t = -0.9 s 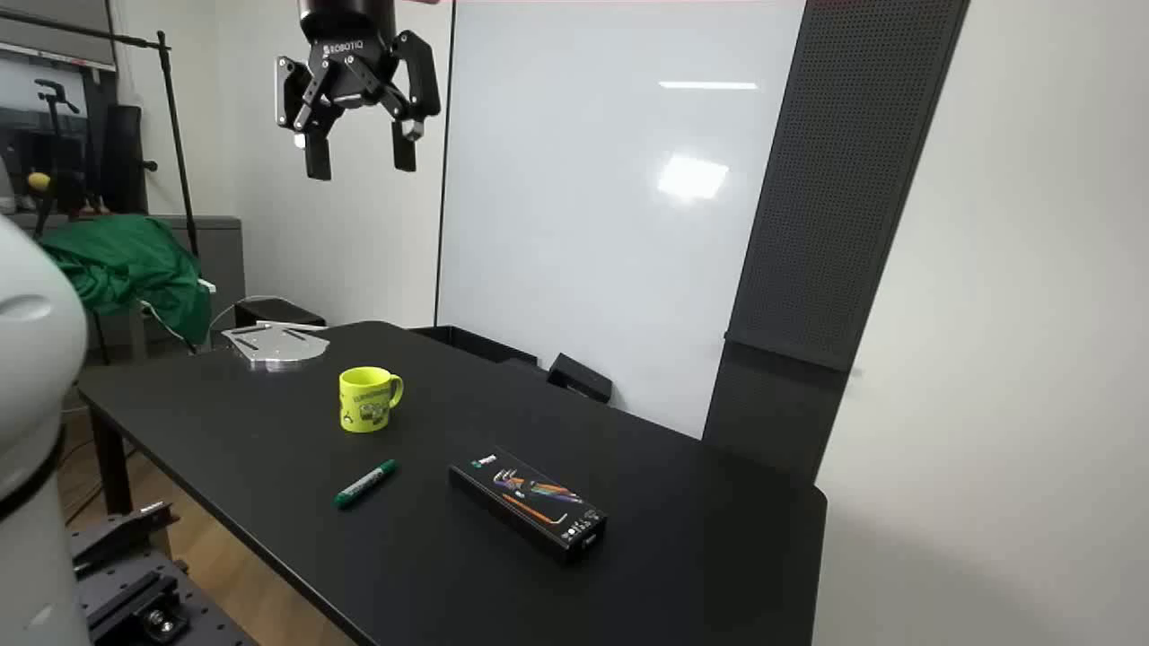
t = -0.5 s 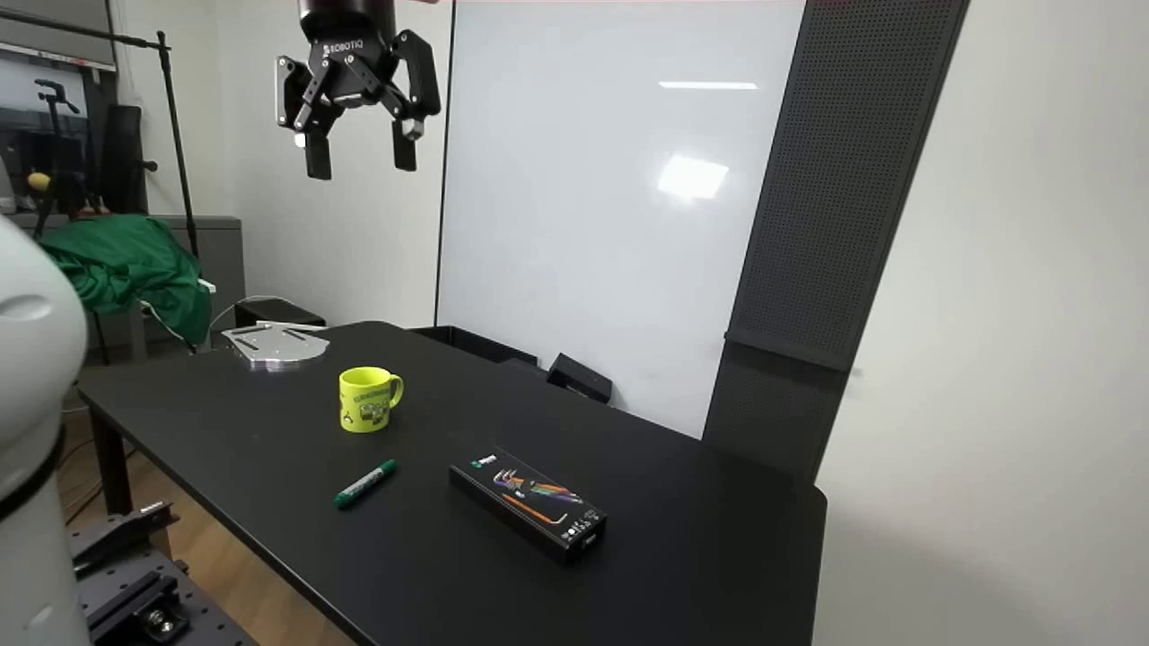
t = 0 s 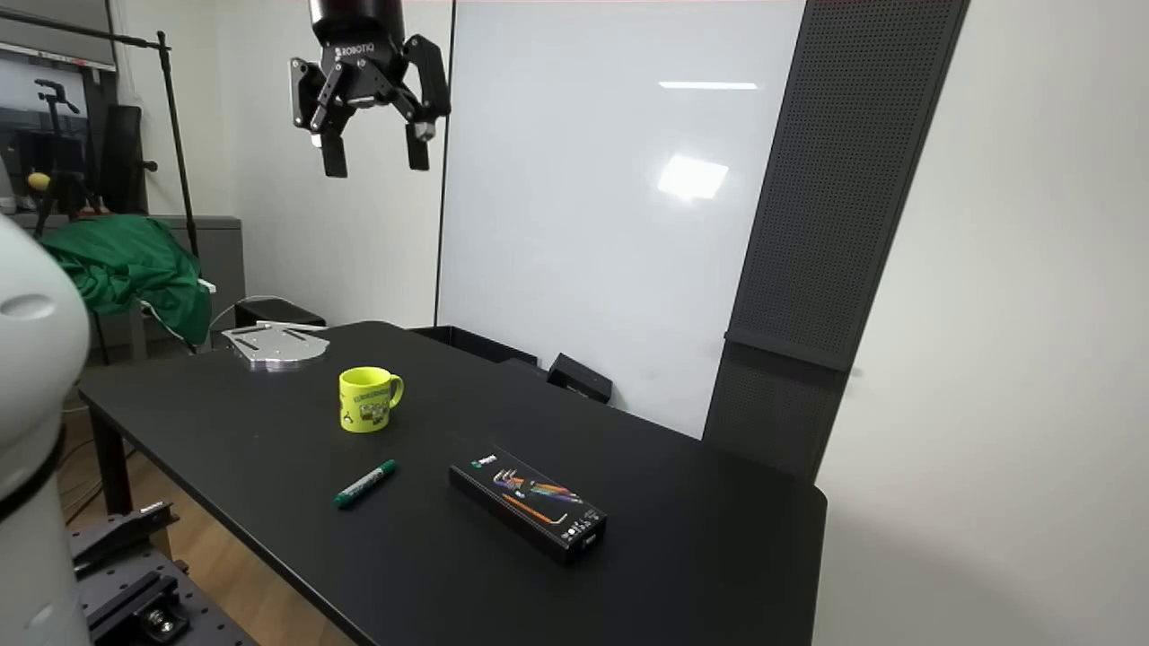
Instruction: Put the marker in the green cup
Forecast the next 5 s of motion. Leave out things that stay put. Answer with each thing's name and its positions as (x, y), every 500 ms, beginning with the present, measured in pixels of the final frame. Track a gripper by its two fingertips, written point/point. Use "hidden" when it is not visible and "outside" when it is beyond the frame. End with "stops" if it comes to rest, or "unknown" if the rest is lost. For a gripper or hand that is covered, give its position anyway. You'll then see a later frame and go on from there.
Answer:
gripper: (419, 169)/(343, 176) (433, 179)/(367, 175) (423, 222)/(364, 217) (404, 280)/(347, 274) (404, 284)/(347, 278) (390, 337)/(333, 329) (378, 412)/(324, 399) (379, 465)/(329, 448) (379, 472)/(330, 455) (379, 476)/(329, 459) (372, 499)/(326, 482)

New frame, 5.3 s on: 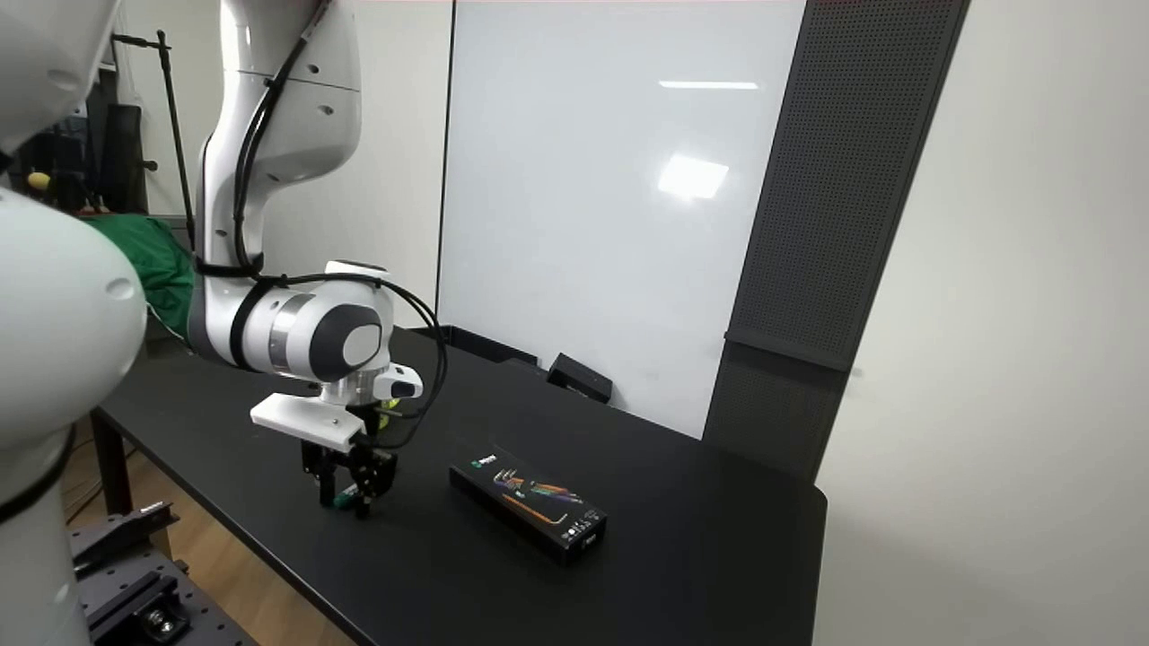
green marker: (364, 483) (367, 478) (369, 469) (364, 431) (359, 394) (356, 365) (356, 370) (356, 374) (357, 380) (360, 387) (362, 394)
gripper: (364, 512)/(330, 500) (359, 509)/(346, 505) (359, 492)/(346, 486) (357, 418)/(349, 409) (336, 384)/(334, 374) (323, 366)/(324, 356) (311, 360)/(313, 350) (312, 373)/(315, 362) (316, 374)/(323, 345) (325, 346)/(324, 311) (344, 337)/(325, 303)

